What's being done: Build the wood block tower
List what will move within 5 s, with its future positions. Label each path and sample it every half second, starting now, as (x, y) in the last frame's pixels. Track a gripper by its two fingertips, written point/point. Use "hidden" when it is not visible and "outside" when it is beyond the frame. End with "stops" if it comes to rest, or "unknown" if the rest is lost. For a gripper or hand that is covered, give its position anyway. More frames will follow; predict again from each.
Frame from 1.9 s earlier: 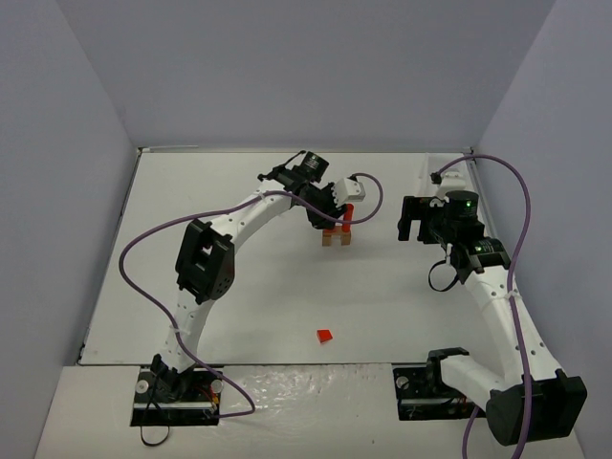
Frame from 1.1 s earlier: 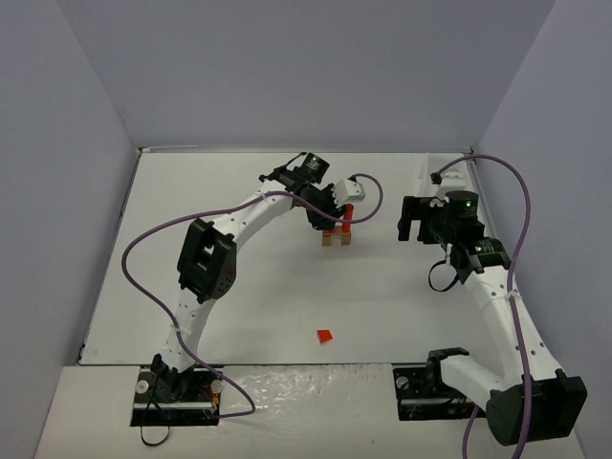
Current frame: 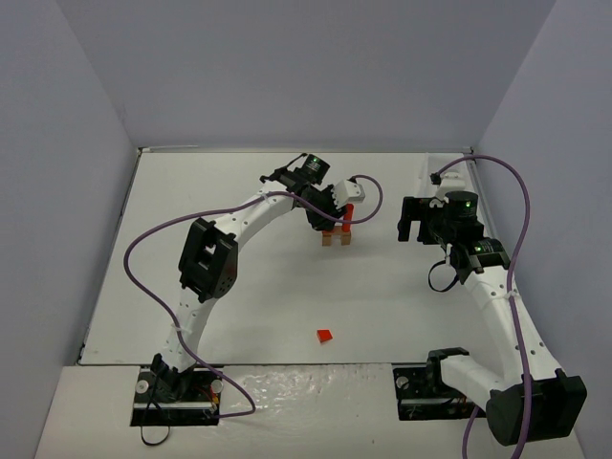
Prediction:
robot's left gripper: (333, 225)/(334, 230) (333, 225)/(334, 230) (333, 226)/(335, 231) (334, 224)/(336, 233) (329, 209)/(332, 220) (290, 224)/(299, 233) (272, 265)/(285, 270) (231, 251)/(252, 254) (211, 245)/(233, 246) stops
robot's right gripper: (399, 225)/(433, 225) (399, 225)/(433, 225) (399, 225)/(433, 225) (399, 225)/(433, 225) (399, 225)/(433, 223) (385, 229)/(418, 225) (361, 257)/(391, 253) (312, 321)/(340, 309) (305, 340)/(326, 331) (313, 340)/(325, 335) (319, 339)/(323, 338)

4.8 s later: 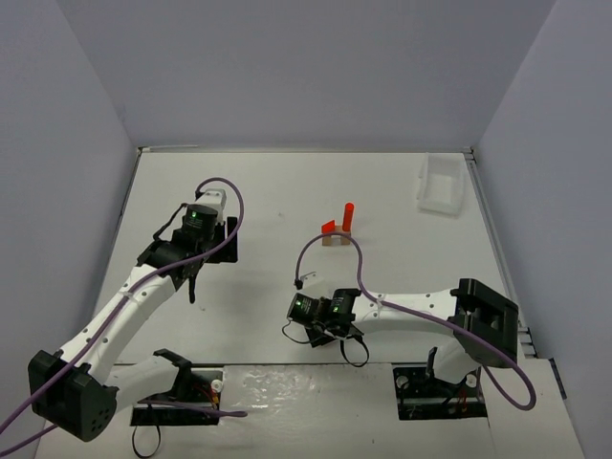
robot's right gripper: (317, 340)/(324, 337) (320, 329)/(322, 328) (315, 281)/(317, 281) (340, 207)/(342, 207) (356, 200)/(358, 199) (352, 196)/(354, 195) (350, 198)/(352, 197) (349, 197)/(350, 196) (347, 199)/(348, 199) stops

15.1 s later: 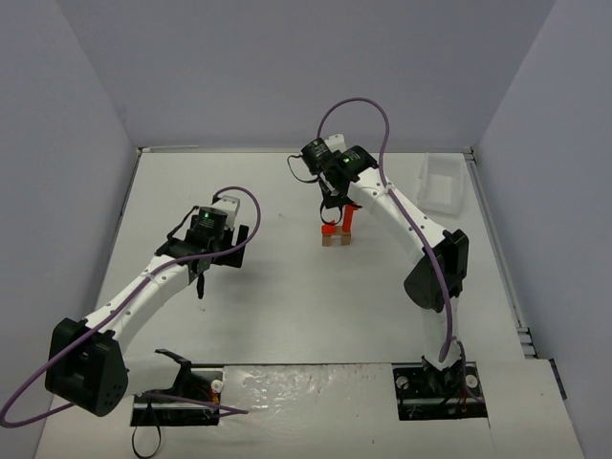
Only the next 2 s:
robot's left gripper: (211, 248)/(238, 254) (206, 247)/(234, 252) (174, 214)/(212, 218) (125, 200)/(173, 202) (114, 195)/(164, 197)
robot's right gripper: (339, 204)/(350, 201) (333, 176)/(363, 171) (410, 155)/(451, 160) (445, 177)/(489, 185) (445, 166)/(489, 173)

